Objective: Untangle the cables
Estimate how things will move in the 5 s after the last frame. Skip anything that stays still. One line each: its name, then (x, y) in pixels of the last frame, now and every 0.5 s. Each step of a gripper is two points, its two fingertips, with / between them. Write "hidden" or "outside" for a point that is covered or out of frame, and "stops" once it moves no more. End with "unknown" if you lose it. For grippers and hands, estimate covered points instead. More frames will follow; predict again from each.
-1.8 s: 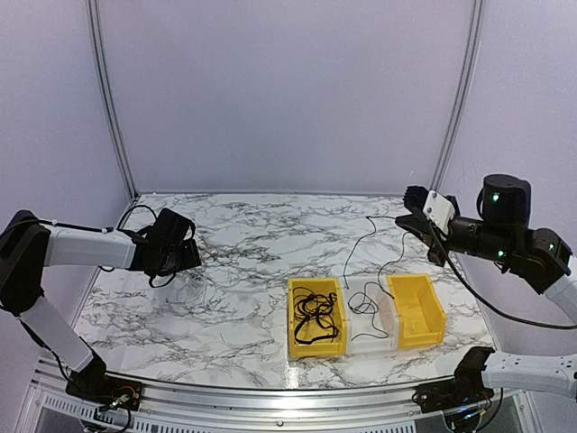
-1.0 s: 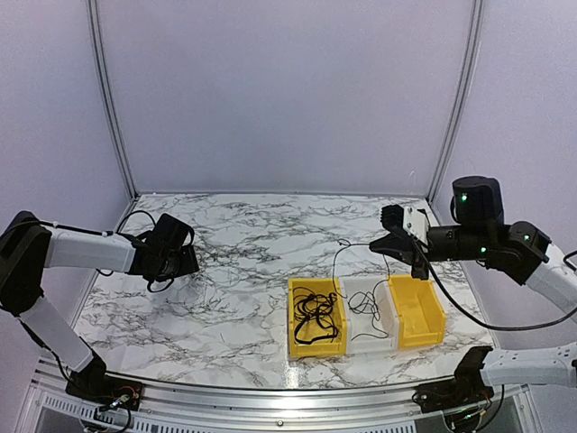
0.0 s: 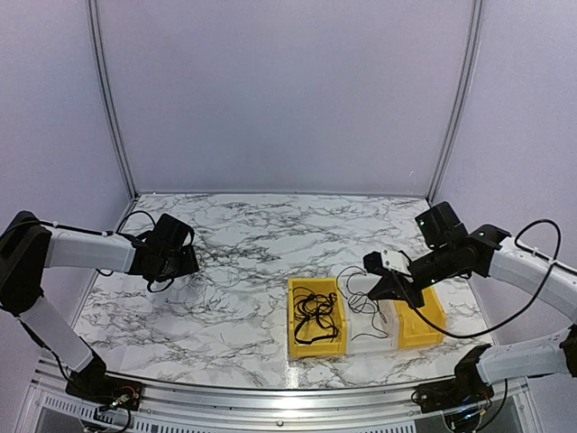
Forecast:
thin black cable: (362, 289) (357, 293) (356, 295) (358, 295) (357, 296) (355, 295) (359, 294) (361, 295) (367, 303) (374, 312) (373, 311)
robot's left gripper: (172, 268)/(193, 261) (171, 271)/(192, 265) (171, 272)/(193, 265) (172, 273)/(193, 266) (173, 275)/(194, 269) (167, 286)/(189, 279) (168, 286)/(189, 279) (167, 280)/(188, 272) (165, 280)/(186, 272) (163, 280)/(185, 272) (151, 255)/(175, 246)
robot's right gripper: (369, 297)/(369, 297) (355, 295)/(355, 295) (375, 293)/(375, 293) (384, 304)/(384, 304) (374, 311)/(374, 310) (367, 316)/(366, 314) (371, 277)/(370, 264) (347, 274)/(349, 266) (358, 271)/(358, 271) (363, 301)/(363, 301) (363, 263)/(363, 253)

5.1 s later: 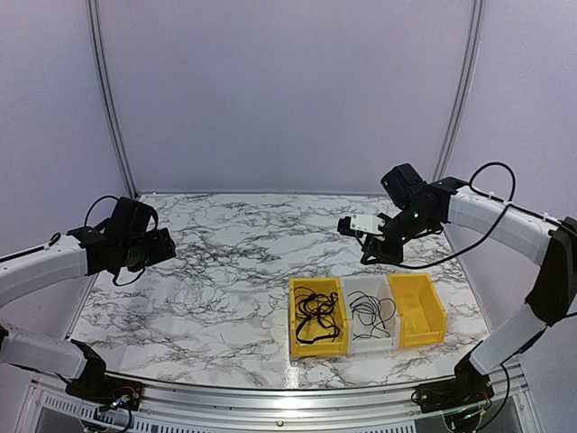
thin white cable: (190, 288) (190, 288) (190, 288) (193, 251) (210, 241) (218, 244) (224, 249) (233, 250) (234, 190) (247, 107) (243, 114)
thin white cable: (193, 292) (193, 292) (193, 292) (195, 271) (210, 266) (217, 270) (222, 275) (228, 276) (231, 263) (237, 227) (237, 237)
thin white cable: (193, 297) (193, 297) (193, 297) (195, 290) (204, 289) (210, 292) (216, 297) (223, 300) (225, 300) (230, 297) (230, 303)
robot's left gripper: (149, 255)/(173, 245) (167, 270)/(186, 265) (179, 274)/(184, 274) (186, 214)/(186, 214) (203, 207)/(203, 207) (226, 216)/(226, 216) (230, 220)/(230, 220) (215, 230)/(226, 229) (221, 255)/(233, 254) (210, 290)/(221, 289) (183, 237)/(200, 233)
robot's right gripper: (363, 262)/(364, 251) (365, 257)/(366, 246) (364, 256)/(366, 245) (333, 231)/(334, 220) (255, 228)/(258, 213) (236, 209)/(239, 199) (235, 222)/(237, 218) (234, 218)/(234, 218) (231, 156)/(231, 156) (254, 43)/(254, 43) (245, 69)/(246, 69)

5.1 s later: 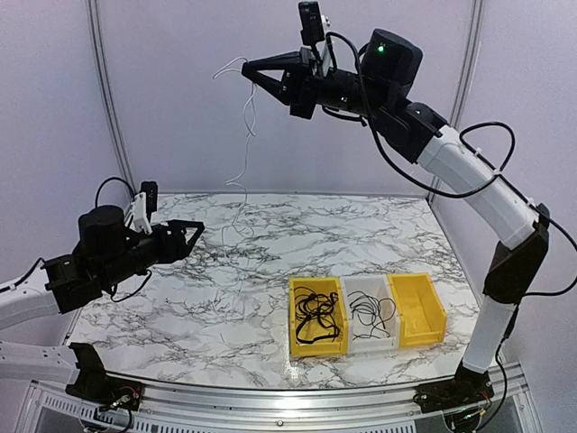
thin white cable: (242, 117) (241, 120) (240, 124) (241, 122) (245, 115) (248, 111) (276, 106) (326, 98) (388, 174) (420, 268) (421, 310)
thin white cable: (236, 240) (237, 240) (237, 242) (238, 242) (242, 238) (243, 236) (239, 250) (230, 274) (236, 277) (243, 274) (244, 275)
robot's left gripper: (185, 230)/(203, 227) (215, 221)/(235, 224) (219, 211)/(242, 218) (216, 209)/(225, 210) (198, 221)/(219, 221) (214, 234)/(235, 238) (239, 238)/(239, 238) (222, 287)/(222, 287) (230, 277)/(230, 277) (242, 275)/(242, 275) (242, 276)/(242, 276)
robot's right gripper: (245, 69)/(246, 69) (244, 71)/(244, 71) (243, 77)/(243, 77) (242, 80)/(242, 80) (251, 64)/(252, 64) (253, 62)/(253, 62) (254, 62)/(254, 62) (327, 43)/(327, 43) (399, 149)/(399, 149) (432, 243)/(432, 243) (416, 298)/(416, 298)

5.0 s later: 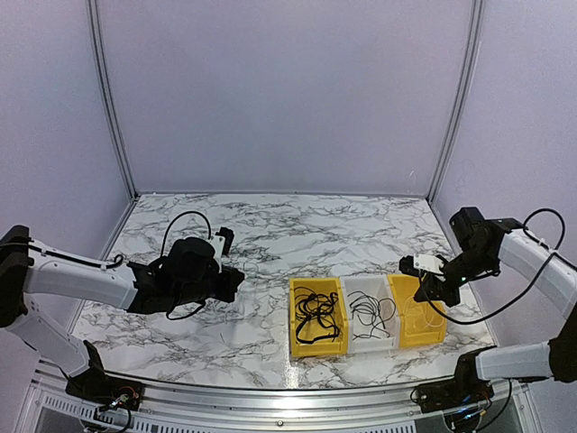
thin white cable: (244, 275) (243, 271) (253, 253) (265, 242) (262, 239) (246, 222) (234, 208) (298, 238) (378, 227) (389, 243) (406, 278)
robot's left gripper: (242, 276)/(242, 276) (240, 273)/(240, 273) (246, 260)/(246, 260) (259, 246)/(259, 246) (261, 241)/(261, 241) (240, 220)/(241, 220) (202, 192)/(205, 190) (167, 185)/(171, 183) (174, 192)/(179, 189) (187, 189)/(193, 187) (196, 195)/(202, 193)
robot's right gripper: (416, 298)/(416, 298) (412, 292)/(414, 284) (378, 253)/(379, 238) (295, 239)/(295, 224) (279, 251)/(278, 241) (279, 247)/(279, 247) (302, 247)/(302, 247) (347, 235)/(347, 235) (402, 183)/(402, 183) (430, 180)/(430, 180) (446, 225)/(446, 225)

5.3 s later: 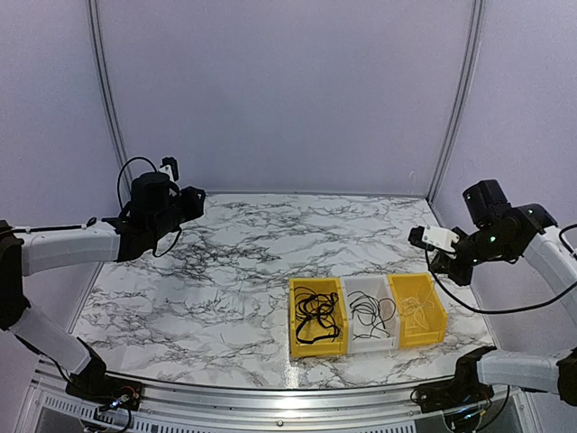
thin white cable: (417, 299) (416, 309) stops
thin white cable: (230, 308) (230, 308) (230, 308) (230, 308) (232, 306) (241, 241) (280, 196) (301, 196) (342, 187) (396, 200) (420, 248)
robot's left gripper: (197, 196)/(203, 193) (191, 206)/(198, 203) (184, 231)/(197, 225) (205, 290)/(218, 287) (227, 289)/(227, 289) (236, 210)/(236, 210) (276, 172)/(276, 172) (300, 179)/(300, 179) (287, 192)/(303, 192) (260, 202)/(281, 204) (257, 199)/(277, 202)
robot's right gripper: (431, 268)/(431, 268) (408, 301)/(408, 301) (406, 290)/(410, 279) (399, 234)/(406, 217) (389, 238)/(394, 221) (367, 218)/(371, 200) (313, 192)/(315, 173) (300, 187)/(302, 178) (319, 176)/(319, 176) (403, 187)/(403, 187) (420, 262)/(420, 261)

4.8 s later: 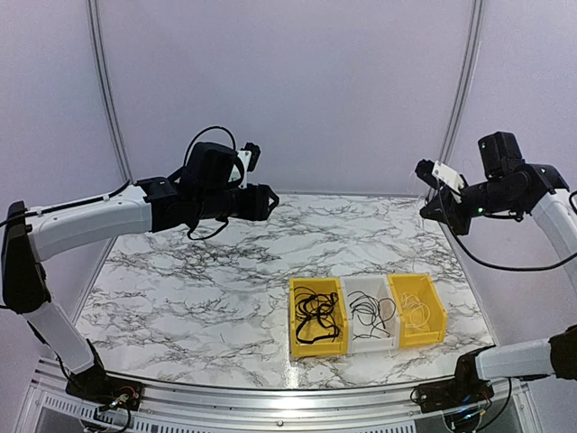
thin white cable: (422, 216) (417, 282) (413, 295) (410, 298) (410, 299) (412, 297) (412, 297) (413, 297) (413, 297) (414, 304) (415, 309)
robot's left gripper: (257, 199)/(278, 202) (253, 208)/(274, 210) (247, 212)/(268, 214) (245, 216)/(265, 218) (245, 216)/(265, 217) (245, 216)/(265, 217) (245, 216)/(266, 217) (244, 218)/(265, 219) (245, 218)/(266, 219) (247, 221)/(268, 223) (251, 222)/(271, 224)
robot's right gripper: (422, 214)/(422, 213) (423, 280)/(423, 280) (420, 290)/(420, 290) (413, 299)/(413, 298) (410, 303)/(412, 300) (415, 276)/(420, 270) (388, 267)/(393, 261) (378, 272)/(381, 266) (379, 272)/(380, 269) (404, 268)/(404, 268) (411, 281)/(414, 274)

